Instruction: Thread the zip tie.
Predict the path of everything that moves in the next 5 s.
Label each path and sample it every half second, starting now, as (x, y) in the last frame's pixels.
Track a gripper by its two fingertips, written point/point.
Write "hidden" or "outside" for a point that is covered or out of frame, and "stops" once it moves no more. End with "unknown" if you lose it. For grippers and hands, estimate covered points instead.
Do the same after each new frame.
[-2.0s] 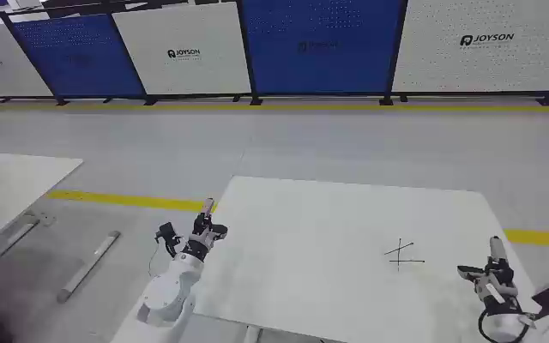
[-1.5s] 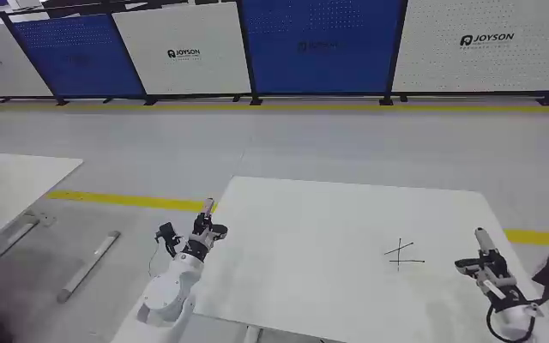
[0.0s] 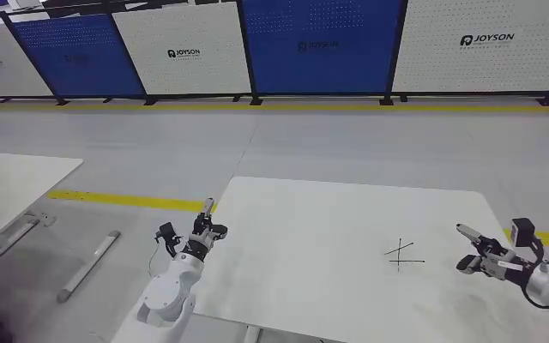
robot's right gripper: (458, 225)/(458, 262) (452, 229)/(456, 264) (434, 247)/(442, 275) (434, 245)/(442, 274) (434, 245)/(442, 274) (418, 240)/(436, 265) (415, 243)/(435, 268) (418, 248)/(433, 265) (420, 251)/(435, 267) (412, 250)/(429, 267) (413, 254)/(421, 263)

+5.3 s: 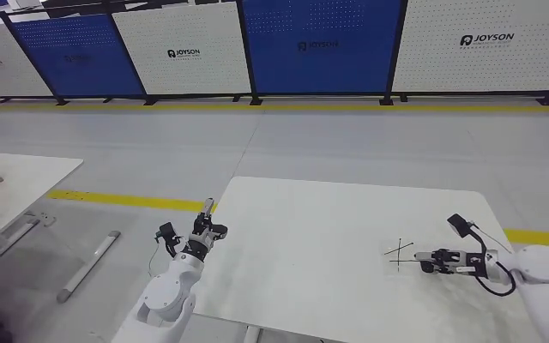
black zip tie: (407, 261) (409, 261) (411, 259) (417, 252) (412, 252) (404, 253) (394, 254) (383, 253) (378, 253) stops
robot's left gripper: (220, 225)/(209, 196) (220, 225)/(209, 196) (220, 225)/(209, 196) (220, 225)/(209, 196) (220, 225)/(209, 196) (220, 225)/(209, 196) (220, 225)/(209, 196) (220, 225)/(209, 196) (255, 231)/(255, 204) (263, 234)/(266, 206) (289, 261)/(294, 231)
robot's right gripper: (413, 255)/(420, 263) (414, 257)/(419, 263) (419, 256)/(419, 257) (429, 249)/(429, 250) (429, 249)/(429, 250) (417, 251)/(417, 251) (411, 253)/(411, 253) (387, 252)/(387, 252) stops

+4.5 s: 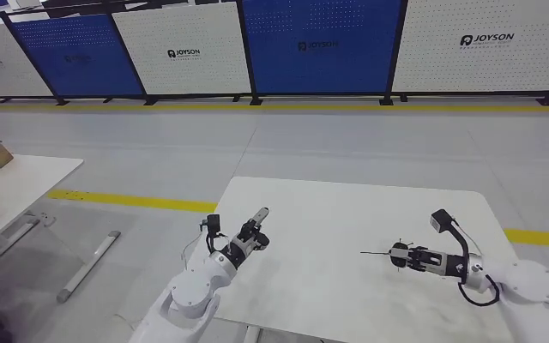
black zip tie: (378, 253) (378, 253) (374, 249) (369, 246) (359, 245) (351, 245) (339, 252) (333, 256) (334, 253) stops
robot's left gripper: (263, 234)/(266, 206) (289, 261)/(294, 231) (289, 261)/(294, 231) (291, 259)/(294, 229) (299, 255)/(305, 232) (311, 261)/(311, 233) (313, 262)/(313, 232) (316, 268)/(315, 239) (323, 262)/(322, 234) (323, 262)/(322, 234) (331, 266)/(334, 239)
robot's right gripper: (388, 252)/(388, 252) (388, 252)/(388, 252) (379, 246)/(379, 247) (379, 245)/(379, 245) (368, 246)/(368, 246) (355, 246)/(355, 246) (349, 251)/(349, 251) (343, 255)/(343, 256) (343, 255)/(343, 255) (345, 250)/(345, 250) (345, 250)/(345, 250)

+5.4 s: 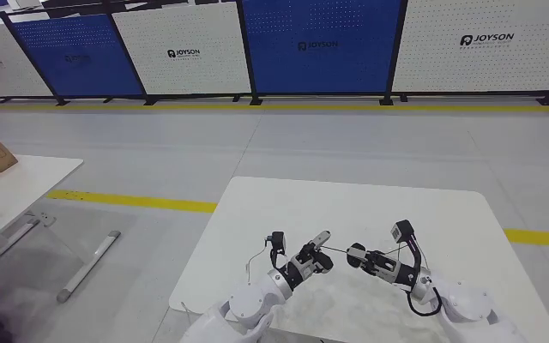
black zip tie: (335, 250) (335, 250) (333, 248) (331, 246) (328, 244) (319, 244) (317, 248) (318, 245) (318, 235) (319, 225) (321, 230)
robot's left gripper: (328, 257)/(327, 230) (329, 255)/(330, 232) (337, 244)/(337, 244) (338, 245)/(338, 244) (332, 240)/(332, 240) (317, 240)/(317, 240) (316, 240)/(316, 240) (320, 242)/(320, 242) (319, 217)/(319, 217) (321, 216)/(321, 216) (321, 222)/(321, 221)
robot's right gripper: (345, 250)/(345, 250) (345, 250)/(345, 250) (345, 250)/(345, 250) (345, 250)/(345, 250) (349, 248)/(348, 252) (385, 244)/(371, 260) (384, 251)/(374, 265) (388, 258)/(379, 271) stops

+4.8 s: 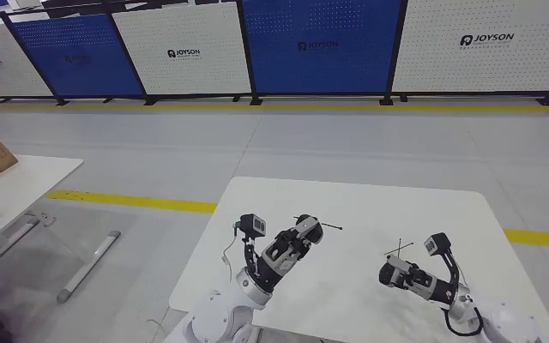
black zip tie: (318, 223) (325, 239) (322, 243) (315, 226) (313, 227) (318, 240) (317, 246) (316, 248) (315, 250) (314, 248) (312, 245)
robot's left gripper: (316, 215)/(316, 215) (325, 233)/(325, 233) (321, 237)/(321, 236) (315, 221)/(315, 221) (309, 219)/(308, 219) (318, 234)/(318, 234) (316, 240)/(316, 240) (316, 241)/(316, 240) (315, 245)/(315, 245) (314, 243)/(314, 242) (311, 238)/(311, 238)

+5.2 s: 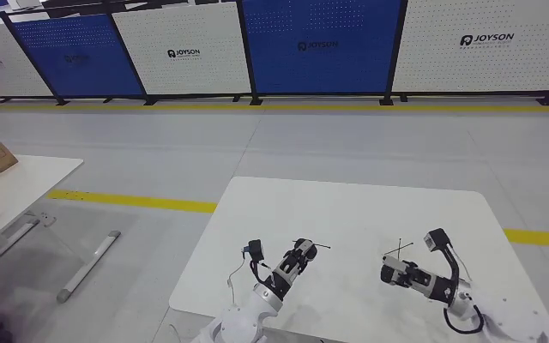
robot's right gripper: (384, 259)/(381, 269) (401, 255)/(417, 266) (404, 260)/(422, 264) (390, 264)/(421, 265) (389, 252)/(423, 260) (378, 235)/(417, 250) (374, 237)/(411, 253) (374, 241)/(416, 255) (373, 241)/(417, 254) (387, 251)/(405, 256) (395, 254)/(404, 257)

